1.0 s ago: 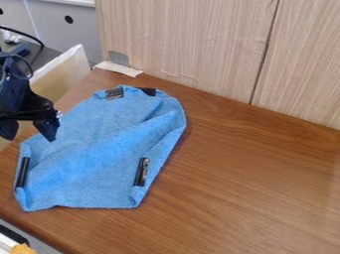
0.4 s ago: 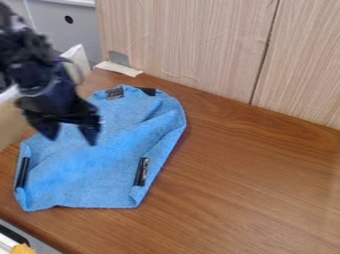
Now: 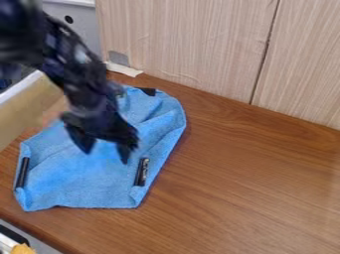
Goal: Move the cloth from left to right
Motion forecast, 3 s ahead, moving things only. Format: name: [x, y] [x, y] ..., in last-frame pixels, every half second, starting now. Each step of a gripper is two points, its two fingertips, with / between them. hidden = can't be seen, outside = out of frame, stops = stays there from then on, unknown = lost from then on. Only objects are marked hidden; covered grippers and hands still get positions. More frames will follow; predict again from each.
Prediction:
blue cloth: [100, 151] [102, 150] [107, 144] [118, 145] [137, 155] [145, 164] [149, 169]
black robot gripper: [87, 154]/[125, 163] [109, 167]/[144, 177] [119, 160]/[154, 168] [138, 158]/[173, 168] [162, 170]/[198, 184] [169, 181]/[204, 198] [173, 188]/[208, 206]

